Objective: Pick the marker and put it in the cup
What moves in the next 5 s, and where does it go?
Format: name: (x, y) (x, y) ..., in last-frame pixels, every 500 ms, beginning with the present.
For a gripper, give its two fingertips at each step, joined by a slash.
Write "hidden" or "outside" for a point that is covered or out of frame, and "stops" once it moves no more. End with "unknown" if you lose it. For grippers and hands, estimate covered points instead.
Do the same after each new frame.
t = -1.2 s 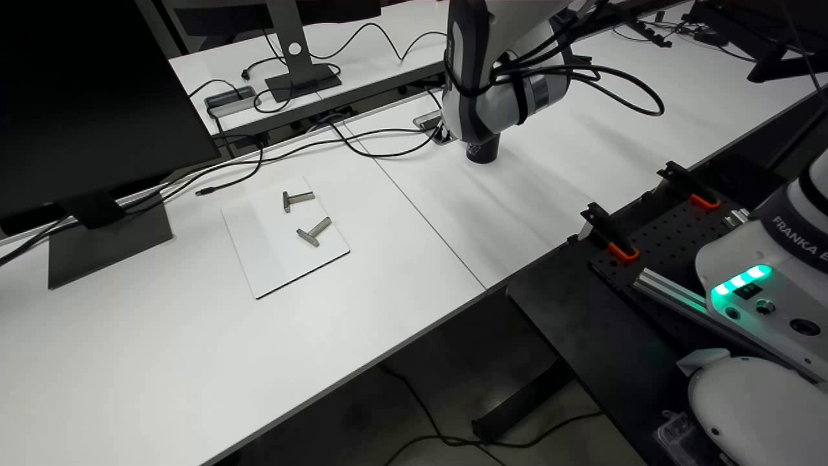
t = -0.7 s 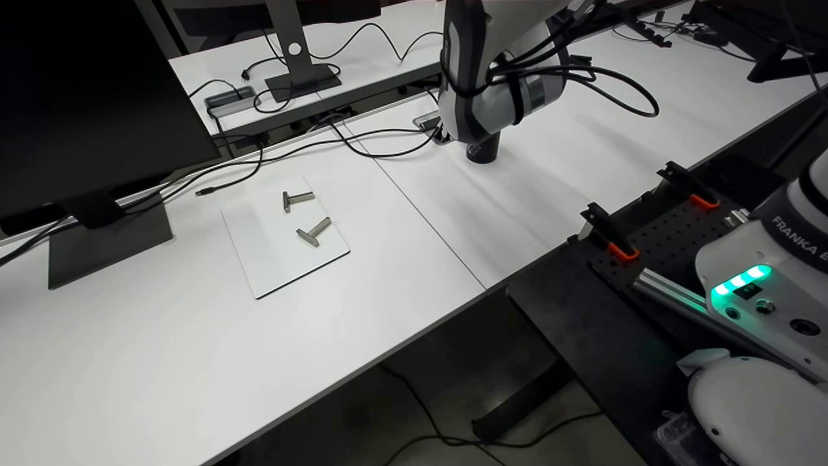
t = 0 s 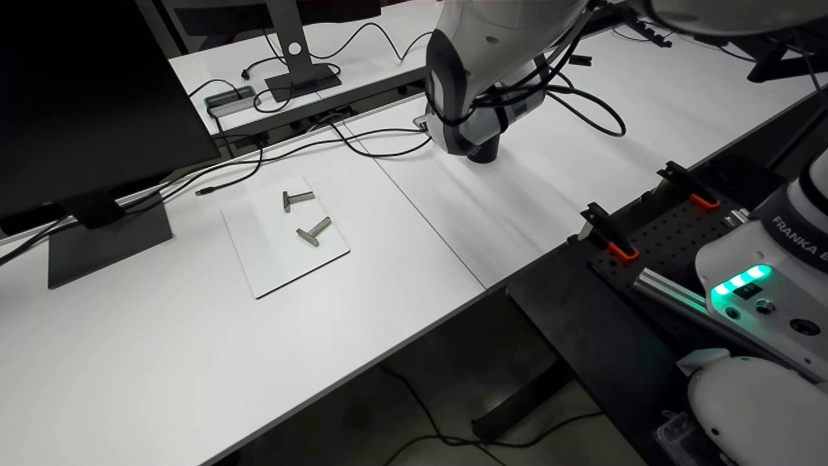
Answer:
gripper: (465, 65)/(453, 67) (497, 76)/(485, 77) (510, 74)/(498, 75) (491, 59)/(479, 61) (472, 62)/(461, 63) (478, 67)/(467, 67) (483, 69)/(471, 69) (484, 78)/(473, 77) (489, 85)/(478, 84) (495, 86)/(476, 85) (505, 87)/(469, 84)

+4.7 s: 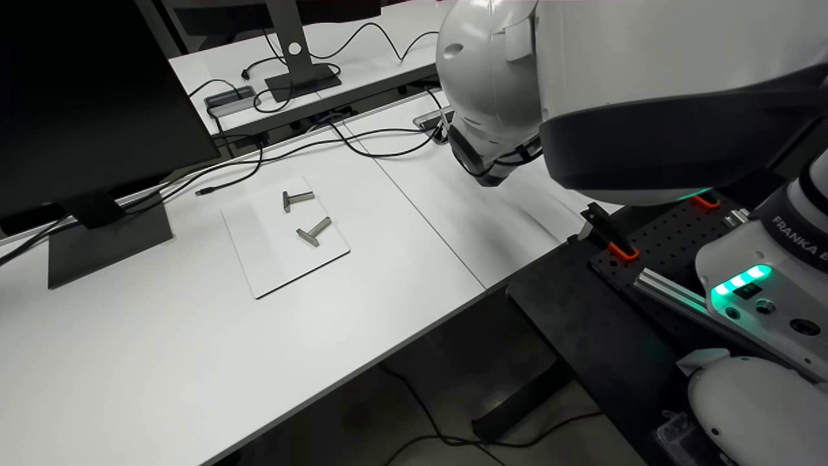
gripper: (500, 87)/(472, 84) (505, 87)/(469, 85) (509, 77)/(471, 81) (471, 72)/(434, 87) (402, 52)/(362, 67) (384, 49)/(340, 57) (441, 61)/(400, 67) (465, 59)/(424, 64) (474, 70)/(435, 77) (510, 66)/(469, 70) (535, 72)/(494, 72)

